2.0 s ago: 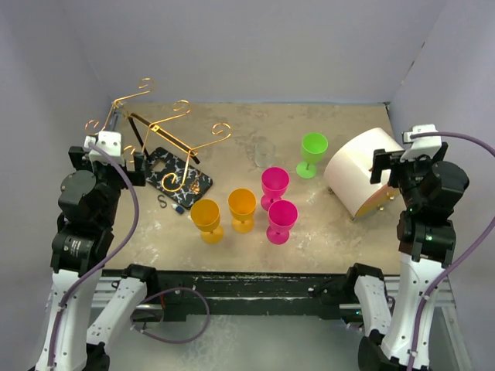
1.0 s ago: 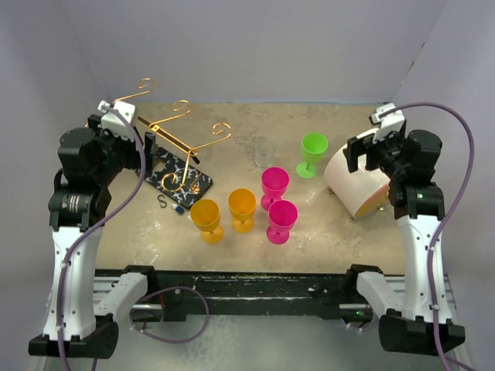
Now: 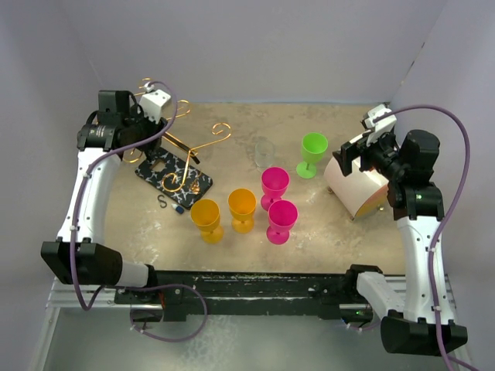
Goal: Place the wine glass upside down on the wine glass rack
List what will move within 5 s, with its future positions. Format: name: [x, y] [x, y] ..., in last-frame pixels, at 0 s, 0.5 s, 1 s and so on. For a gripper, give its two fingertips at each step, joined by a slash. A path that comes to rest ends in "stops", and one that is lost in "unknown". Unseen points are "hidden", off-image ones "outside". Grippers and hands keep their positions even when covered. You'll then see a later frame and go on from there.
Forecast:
gold wine glass rack with black marbled base: [166, 155] [167, 152] [171, 151] [177, 148] [184, 144] [185, 142] [187, 143] stops
pink wine glass: [274, 188] [274, 188] [274, 188] [274, 188] [274, 188] [274, 188] [274, 188] [274, 188] [274, 188] [274, 188] [280, 179]
robot's left gripper: [149, 136]/[161, 143] [153, 131]/[158, 133] [164, 122]/[164, 122] [169, 125]/[169, 125] [178, 119]/[178, 119] [176, 121]/[183, 118] [182, 127]/[194, 126] [184, 133]/[201, 136] [159, 120]/[187, 136] [146, 122]/[176, 140] [137, 121]/[168, 136]
robot's right gripper: [334, 152]/[362, 134] [334, 152]/[362, 135] [334, 151]/[362, 135] [334, 151]/[363, 135] [337, 146]/[367, 129] [336, 146]/[366, 130] [333, 148]/[361, 131] [326, 153]/[351, 134] [290, 161]/[307, 143] [281, 173]/[287, 166] [287, 169]/[287, 169]

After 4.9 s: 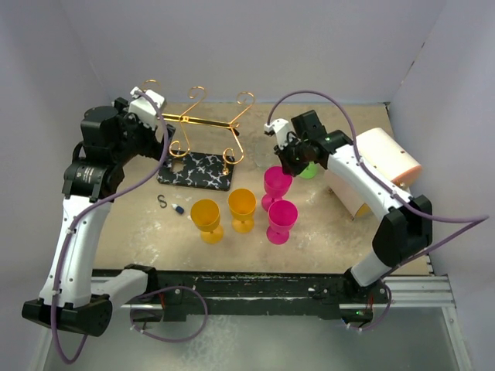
pink wine glass: [276, 187] [295, 147] [305, 111] [296, 90] [277, 87] [260, 92] [255, 98] [252, 105] [218, 92] [129, 56] [79, 57]
robot's left gripper: [141, 121]/[171, 138] [131, 111]/[164, 125] [152, 86]/[182, 102] [177, 85]/[201, 103] [194, 94]/[212, 111] [208, 101]/[220, 113] [216, 104]/[221, 108] [221, 106]/[221, 106] [186, 95]/[186, 95] [86, 57]/[86, 57] [34, 57]/[34, 57]
robot's right gripper: [284, 172]/[285, 171] [304, 142]/[304, 141] [330, 90]/[331, 89] [315, 77]/[315, 77] [296, 72]/[297, 72] [279, 77]/[279, 76] [274, 82]/[274, 82] [271, 88]/[271, 86] [273, 106]/[293, 80] [297, 114]/[320, 90] [293, 142]/[310, 119]

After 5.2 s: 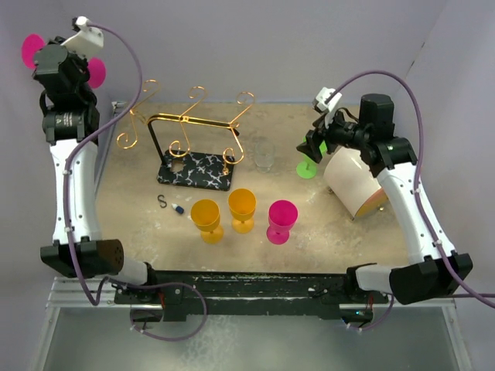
pink wine glass: [67, 62] [118, 86] [141, 95] [149, 105] [157, 105] [160, 101] [157, 105] [155, 108] stops
robot's left gripper: [40, 56]/[40, 56] [107, 70]/[107, 70] [132, 77]/[132, 77] [140, 85]/[140, 85] [150, 84]/[150, 84] [149, 80]/[149, 80] [144, 86]/[144, 86] [141, 85]/[142, 90] [134, 88]/[139, 101] [120, 87]/[138, 115] [118, 89]/[145, 113]
robot's right gripper: [296, 147]/[311, 125] [294, 161]/[305, 137] [294, 160]/[305, 136] [294, 160]/[305, 136] [294, 158]/[307, 133] [295, 156]/[308, 131] [295, 155]/[309, 131] [295, 155]/[309, 131] [296, 158]/[310, 134] [284, 189]/[293, 163] [281, 210]/[285, 190]

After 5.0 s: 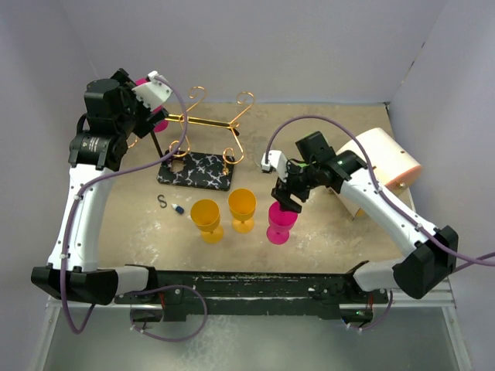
pink wine glass: [282, 221] [282, 220] [292, 210] [304, 168] [299, 124] [278, 110] [271, 112] [271, 113] [262, 112] [234, 95] [166, 82]
robot's left gripper: [118, 88]/[145, 113] [121, 91]/[149, 115] [122, 90]/[151, 113] [138, 84]/[169, 105] [179, 88]/[202, 107] [218, 98]/[232, 109] [235, 109]/[240, 111] [241, 114]/[242, 115] [237, 112]/[237, 112] [199, 93]/[199, 93] [115, 71]/[115, 71]
robot's right gripper: [281, 209]/[286, 188] [284, 204]/[285, 200] [295, 194]/[295, 194] [316, 156]/[317, 156] [317, 101]/[317, 100] [295, 93]/[296, 92] [289, 95]/[290, 95] [288, 96]/[289, 96] [284, 110]/[295, 93] [292, 120]/[314, 87] [298, 125]/[321, 94]

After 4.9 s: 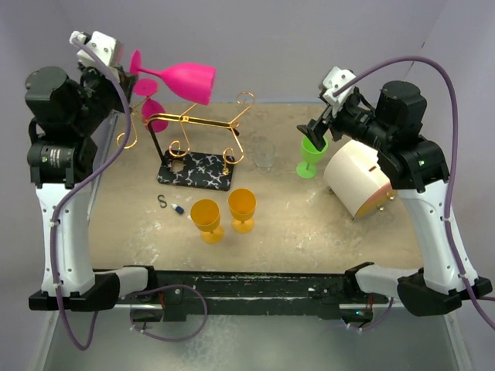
pink wine glass: [179, 80] [88, 95] [75, 119] [107, 138] [128, 144] [140, 148] [144, 153] [143, 157] [140, 161] [138, 163] [135, 161]
robot's left gripper: [136, 74]/[136, 74] [33, 89]/[33, 89] [44, 108]/[44, 108] [84, 120]/[84, 120] [112, 121]/[112, 121] [123, 124]/[123, 124] [129, 130]/[129, 130] [128, 136]/[128, 136] [125, 140]/[125, 140] [122, 141]/[122, 141] [116, 139]/[117, 140]
robot's right gripper: [298, 125]/[320, 94] [301, 127]/[324, 95] [306, 127]/[329, 95] [305, 130]/[328, 98] stops

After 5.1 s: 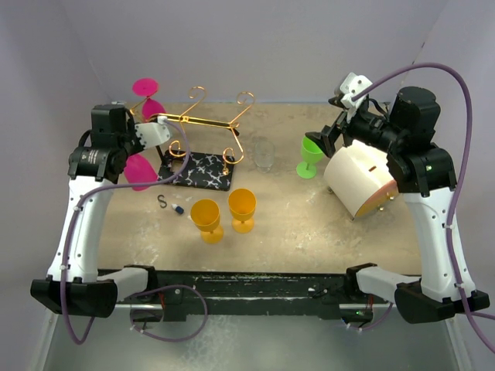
robot's left gripper: [116, 138]/[116, 139] [118, 140]/[119, 142] [116, 136]/[120, 143] [111, 135]/[116, 144] [109, 137]/[115, 149] [107, 137]/[116, 154] [108, 140]/[119, 162] [109, 137]/[125, 164] [117, 124]/[142, 153] [122, 116]/[148, 145] [124, 116]/[150, 145]
robot's right gripper: [307, 132]/[329, 101] [307, 133]/[329, 101] [307, 132]/[329, 101] [307, 132]/[329, 100] [308, 132]/[330, 101] [308, 132]/[329, 101] [308, 133]/[330, 103] [309, 134]/[331, 105] [312, 129]/[336, 109] [311, 129]/[331, 115] [313, 143]/[326, 133]

